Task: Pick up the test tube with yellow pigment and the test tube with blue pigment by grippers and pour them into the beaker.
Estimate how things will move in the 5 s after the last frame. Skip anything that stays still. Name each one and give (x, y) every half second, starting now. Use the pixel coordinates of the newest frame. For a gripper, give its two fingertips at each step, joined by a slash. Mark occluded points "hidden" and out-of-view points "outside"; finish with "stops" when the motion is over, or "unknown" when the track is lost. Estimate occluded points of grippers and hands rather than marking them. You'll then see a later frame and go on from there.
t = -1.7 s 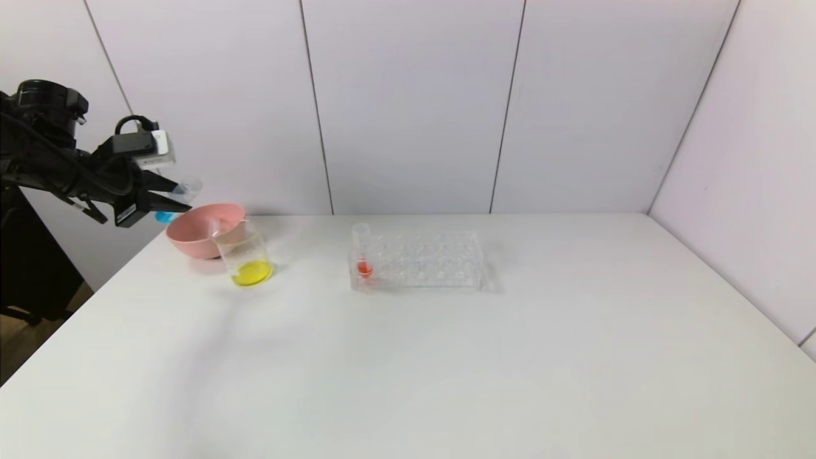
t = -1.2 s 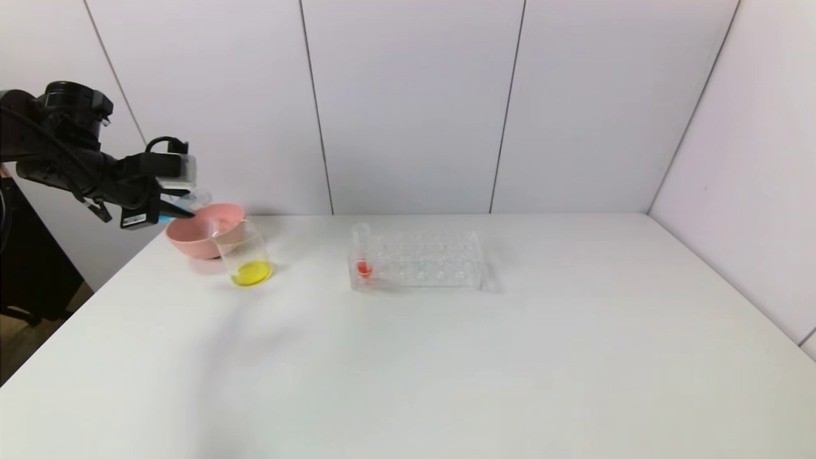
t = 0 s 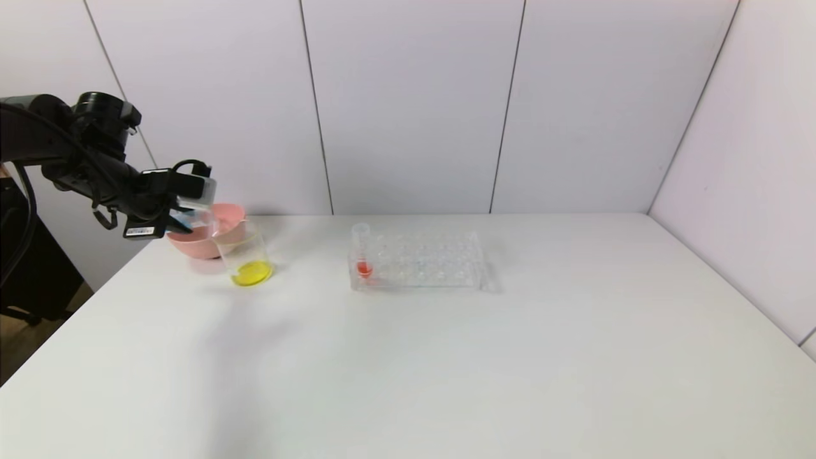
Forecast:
test tube with blue pigment: (192, 218) (196, 218) (200, 218) (202, 218) (205, 218) (206, 216) (208, 214) (206, 208) (180, 168) (177, 154) (185, 181)
robot's left gripper: (188, 210)/(186, 222) (192, 207)/(190, 219) (195, 206)/(192, 218) (193, 206)/(190, 217) (193, 204)/(191, 216) (194, 202)/(191, 214) (193, 197)/(190, 208) (192, 195)/(189, 207) (170, 156)/(175, 168) (168, 132)/(181, 136) (173, 168)/(185, 167)

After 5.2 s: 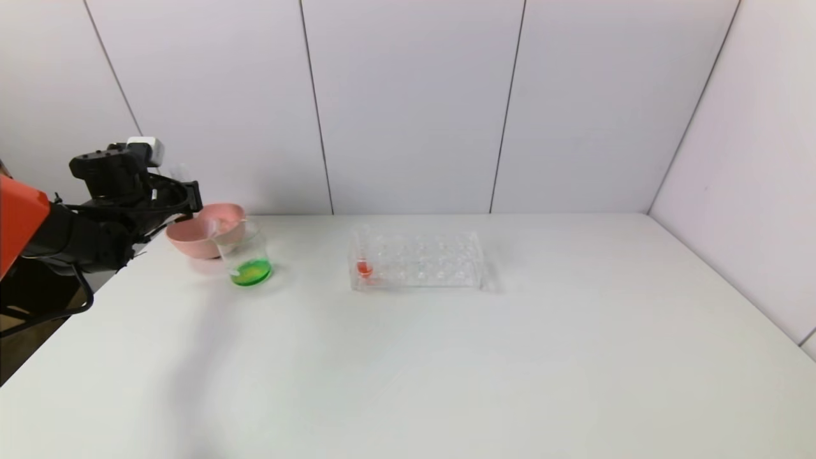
test tube with blue pigment: (186, 195) (201, 212) (215, 227) stops
robot's left gripper: (177, 179)/(189, 179) (181, 189)/(197, 188) (174, 181)/(219, 179) (147, 146)/(202, 141) (47, 65)/(102, 46) outside outside outside outside stops

